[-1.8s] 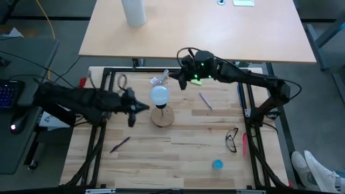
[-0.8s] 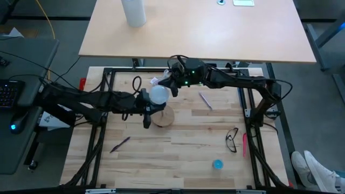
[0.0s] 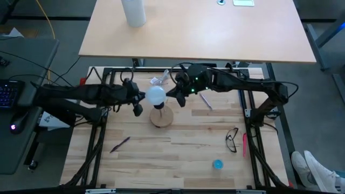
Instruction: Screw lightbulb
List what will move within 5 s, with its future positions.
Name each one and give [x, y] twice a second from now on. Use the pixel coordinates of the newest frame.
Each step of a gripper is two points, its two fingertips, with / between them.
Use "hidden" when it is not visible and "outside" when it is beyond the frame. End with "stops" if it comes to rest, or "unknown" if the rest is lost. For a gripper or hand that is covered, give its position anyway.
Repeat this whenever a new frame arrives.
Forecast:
robot's left gripper: [148, 95]/[148, 95] [133, 85]/[133, 85] [146, 108]/[146, 108] [163, 111]/[163, 111] [158, 107]/[158, 107] [147, 95]/[147, 95] [129, 88]/[129, 88] [140, 103]/[140, 103] [154, 111]/[154, 111] [153, 104]/[153, 104] [152, 103]/[152, 103]
robot's right gripper: [166, 94]/[166, 94] [174, 96]/[174, 96] [165, 74]/[165, 74] [157, 80]/[157, 80] [157, 87]/[157, 87] [165, 95]/[165, 95] [169, 89]/[169, 89] [160, 75]/[160, 75] [154, 79]/[154, 79] [153, 82]/[153, 82] [154, 87]/[154, 87]

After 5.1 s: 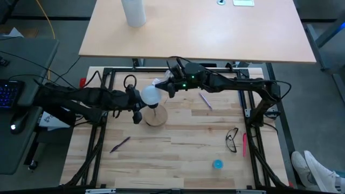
white lightbulb: [151, 95] [150, 95] [151, 94] [155, 95] [158, 95] [168, 96] [180, 98] [180, 98] [180, 97] [181, 96] [183, 95]
lamp stand with round wooden base: [156, 114] [156, 114] [156, 113] [158, 114] [161, 114] [169, 115] [178, 117] [178, 117] [178, 117] [180, 115] [182, 113]
clear lamp cord with white tag: [162, 81] [162, 81] [162, 81] [163, 81] [163, 81] [166, 82] [170, 84] [170, 84] [170, 84] [172, 84] [179, 84]
robot's left gripper: [150, 102]/[150, 102] [143, 97]/[143, 97] [138, 111]/[138, 111] [141, 111]/[141, 111] [148, 113]/[148, 113] [159, 115]/[159, 115] [158, 115]/[158, 115] [162, 109]/[162, 109] [184, 113]/[184, 113] [184, 107]/[184, 107] [182, 102]/[182, 102]
robot's right gripper: [155, 88]/[155, 88] [159, 97]/[159, 97] [182, 97]/[182, 97] [190, 90]/[190, 90] [192, 92]/[192, 92] [204, 85]/[204, 85] [210, 79]/[210, 79] [186, 76]/[186, 76] [176, 85]/[176, 85] [175, 86]/[175, 86] [184, 88]/[184, 88]

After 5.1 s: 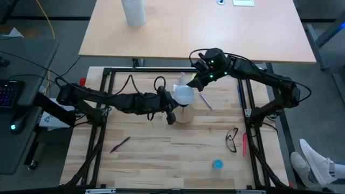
white lightbulb: [184, 95] [185, 93] [188, 95] [189, 91] [189, 91] [190, 90] [193, 89] stops
lamp stand with round wooden base: [183, 113] [184, 112] [185, 112] [185, 110] [185, 110] [185, 110] [187, 109] [190, 108] stops
clear lamp cord with white tag: [181, 84] [189, 85] [190, 85] [191, 86] [191, 86] [192, 87] [199, 92] [205, 95] stops
green sticky note pad: [197, 79] [199, 79] [200, 79] [201, 79] [201, 79] [201, 79] [202, 79] [207, 80] stops
robot's left gripper: [182, 101]/[182, 101] [181, 97]/[181, 97] [176, 92]/[176, 92] [168, 89]/[168, 89] [179, 112]/[179, 112] [193, 101]/[193, 101] [190, 95]/[190, 95] [186, 90]/[186, 90] [178, 90]/[178, 90] [171, 99]/[171, 99] [149, 88]/[149, 88]
robot's right gripper: [186, 87]/[186, 87] [191, 90]/[191, 90] [196, 97]/[196, 97] [206, 91]/[206, 91] [188, 70]/[188, 70] [181, 76]/[181, 76] [187, 79]/[187, 79] [192, 82]/[192, 82] [202, 83]/[202, 83] [215, 95]/[215, 95] [209, 94]/[209, 94]

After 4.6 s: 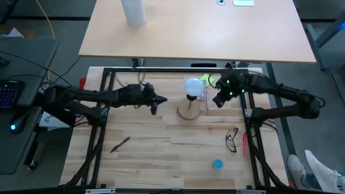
white lightbulb: [194, 87] [194, 87] [194, 87] [194, 87] [194, 87] [194, 87] [188, 90] [175, 95] [169, 98] stops
lamp stand with round wooden base: [189, 107] [189, 107] [189, 107] [189, 107] [189, 107] [189, 107] [185, 109] [174, 114] [169, 116] stops
clear lamp cord with white tag: [205, 96] [205, 96] [205, 96] [205, 96] [205, 96] [205, 96] [204, 95] [201, 93] [198, 91] stops
robot's left gripper: [167, 99]/[167, 99] [144, 84]/[144, 84] [136, 76]/[136, 76] [144, 81]/[144, 81] [148, 94]/[148, 94] [149, 96]/[149, 96] [147, 96]/[147, 96] [139, 97]/[139, 97] [135, 101]/[135, 101] [160, 116]/[160, 116] [170, 109]/[170, 109]
robot's right gripper: [213, 100]/[213, 100] [212, 89]/[212, 89] [219, 86]/[219, 86] [219, 96]/[219, 96] [207, 104]/[207, 104] [202, 104]/[202, 104] [196, 108]/[196, 108] [181, 110]/[181, 110] [185, 97]/[185, 97] [177, 86]/[177, 86] [164, 82]/[164, 82]

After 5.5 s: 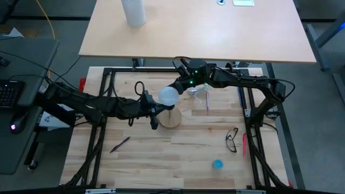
white lightbulb: [169, 96] [168, 97] [168, 97] [169, 97] [168, 97] [167, 98] [166, 97] [167, 98] [167, 99] [164, 100] [162, 100]
clear lamp cord with white tag: [197, 91] [197, 91] [197, 91] [197, 91] [197, 91] [196, 90] [193, 89] [192, 88] [191, 88] [187, 87] [183, 87]
robot's left gripper: [168, 106]/[168, 106] [163, 104]/[163, 104] [150, 83]/[150, 83] [167, 82]/[167, 82] [169, 88]/[169, 88] [161, 92]/[161, 92] [153, 99]/[153, 99] [150, 85]/[150, 85] [166, 88]/[166, 88] [161, 94]/[161, 94] [151, 96]/[151, 96]
robot's right gripper: [165, 89]/[165, 89] [175, 90]/[175, 90] [185, 105]/[185, 105] [167, 110]/[167, 110] [167, 107]/[167, 107] [171, 106]/[171, 106] [179, 97]/[179, 97] [181, 110]/[181, 110] [168, 111]/[168, 111] [169, 110]/[169, 110] [174, 100]/[174, 100]

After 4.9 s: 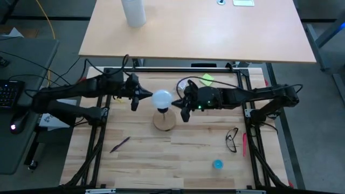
robot's left gripper: [153, 95]/[153, 95] [142, 97]/[142, 97] [155, 83]/[155, 83] [160, 89]/[160, 89] [149, 90]/[149, 90] [143, 96]/[143, 96] [151, 80]/[151, 80] [161, 86]/[161, 86] [153, 92]/[153, 92] [143, 96]/[143, 96] [143, 81]/[143, 81]
robot's right gripper: [172, 102]/[172, 102] [183, 95]/[183, 95] [172, 115]/[172, 115] [165, 111]/[165, 111] [168, 104]/[168, 104] [182, 97]/[182, 97] [175, 108]/[175, 108] [166, 108]/[166, 108] [168, 105]/[168, 105] [177, 95]/[177, 95] [174, 108]/[174, 108]

